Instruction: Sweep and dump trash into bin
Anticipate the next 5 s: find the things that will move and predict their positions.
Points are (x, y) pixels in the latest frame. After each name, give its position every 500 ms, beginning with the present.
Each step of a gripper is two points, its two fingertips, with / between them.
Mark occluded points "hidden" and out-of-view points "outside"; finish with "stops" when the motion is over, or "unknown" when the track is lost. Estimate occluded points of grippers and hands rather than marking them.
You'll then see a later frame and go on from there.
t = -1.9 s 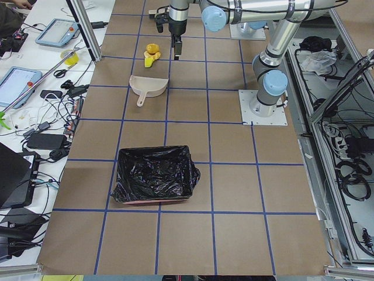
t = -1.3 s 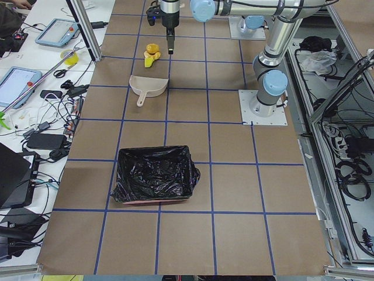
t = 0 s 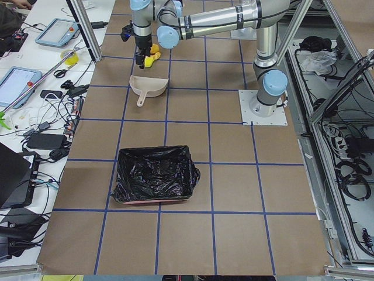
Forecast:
beige hand brush with black bristles: (164, 11) (164, 11) (162, 12) (159, 14) (156, 17) (155, 29) (155, 32) (156, 35) stops
robot's left gripper: (142, 68)/(148, 57) (130, 74)/(142, 66) (126, 77)/(141, 72) (126, 84)/(142, 83) (132, 91)/(146, 90) (134, 93)/(149, 93) (135, 96)/(150, 96) (136, 98)/(150, 98) (140, 100)/(146, 100) (139, 99)/(144, 99) (138, 98)/(143, 98)
robot's right gripper: (181, 11)/(178, 5) (181, 11)/(179, 7) (178, 6)/(178, 4) (178, 3)/(178, 1) (172, 17)/(173, 14) (171, 30)/(172, 27) (173, 34)/(173, 31) stops

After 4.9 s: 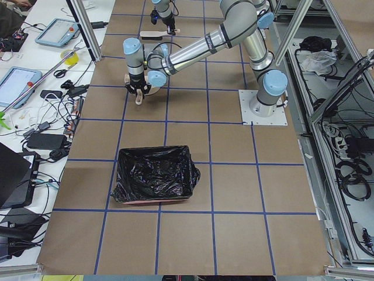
beige hand brush with black bristles: (157, 35) (158, 36) (158, 39) (158, 42) (158, 45) (158, 50) (158, 57) (158, 62) (158, 65) (158, 67) (158, 70)
yellow and green sponge: (149, 61) (149, 61) (149, 62) (148, 63) (148, 64) (147, 64) hidden (141, 75) (141, 76) (141, 78) (140, 80)
robot's right gripper: (174, 35)/(175, 32) (175, 37)/(175, 34) (175, 38)/(175, 35) (174, 44)/(175, 40) (173, 51)/(174, 48) (171, 56)/(172, 53) (171, 61)/(172, 59) (173, 67)/(174, 64) (174, 70)/(174, 67) (173, 72)/(174, 69) (173, 75)/(174, 72)

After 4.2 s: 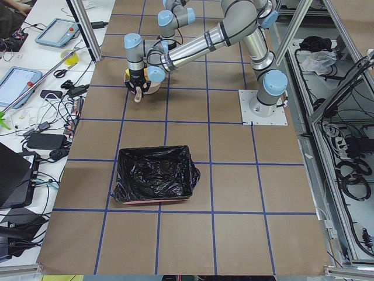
beige dustpan: (143, 84) (143, 84) (143, 84) (143, 84) (142, 84) (141, 82) (139, 80) (139, 83) (144, 95) (149, 107) (153, 126)
beige hand brush with black bristles: (158, 65) (158, 68) (158, 71) (159, 65) (159, 50) (159, 37) (158, 24) (158, 15) (160, 13) (162, 12) (164, 11)
yellow-orange toy potato: hidden hidden hidden (150, 81) (150, 81) (149, 78) (148, 76) (148, 78) (151, 90) (155, 102) (159, 120)
yellow and green sponge: (141, 76) (140, 79) (140, 81) (139, 83) (139, 82) (137, 80) (136, 78) (136, 81) (139, 93) (142, 106) (144, 115)
toy croissant: (134, 73) (134, 74) (134, 76) (134, 77) (134, 76) (133, 75) (132, 73) (132, 75) (135, 87) (138, 99) (142, 117)
robot's left gripper: (137, 97)/(143, 97) (137, 97)/(142, 97) (137, 97)/(142, 97) (137, 96)/(142, 96) (137, 96)/(142, 96) (137, 95)/(142, 96) (135, 92)/(140, 92) (130, 91)/(136, 91) (129, 98)/(135, 98) (132, 113)/(139, 113) (141, 147)/(150, 148)
robot's right gripper: (173, 70)/(174, 68) (173, 73)/(174, 70) (173, 75)/(174, 73) (174, 75)/(175, 72) (177, 63)/(178, 60) (173, 41)/(175, 38) (173, 24)/(174, 21) (175, 14)/(175, 12) (179, 10)/(179, 7) stops

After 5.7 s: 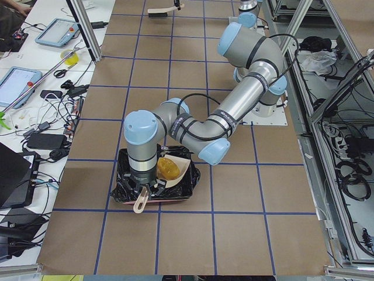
beige dustpan: (159, 175) (156, 185) (151, 195) (149, 191) (148, 182) (147, 174) (146, 132) (146, 90) (140, 82) (136, 83) (139, 84)
yellow-orange toy potato: (168, 168) (169, 169) (167, 162) stops
yellow and green sponge: hidden hidden (148, 193) hidden hidden hidden hidden (157, 174) stops
toy croissant: (149, 166) (152, 171) hidden hidden hidden (170, 176) stops
robot's left gripper: (141, 196)/(150, 198) (137, 205)/(146, 207) (132, 212)/(142, 214) (133, 215)/(142, 218) (130, 199)/(140, 202) (125, 176)/(135, 178) (136, 139)/(144, 140) (136, 96)/(143, 96) (128, 89)/(134, 90) (127, 96)/(133, 97) (131, 97)/(137, 97)
robot's right gripper: (179, 10)/(179, 8) (179, 11)/(179, 9) (179, 11)/(179, 8) (178, 11)/(178, 6) outside outside outside outside stops

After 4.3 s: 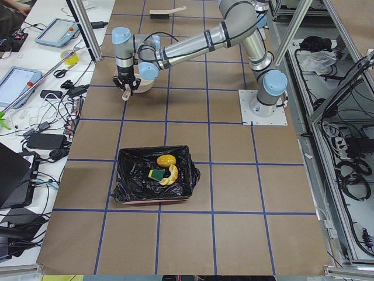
beige dustpan: (135, 83) (138, 84) (140, 85) (143, 87) (143, 90) stops
robot's left gripper: (126, 94)/(132, 95) (129, 97)/(135, 97) (135, 96)/(141, 96) (137, 97)/(142, 97) (136, 97)/(144, 97) (129, 90)/(144, 90) (136, 67)/(151, 66) (145, 47)/(162, 44) (148, 49)/(165, 44) (151, 52)/(164, 43) (158, 43)/(166, 32)

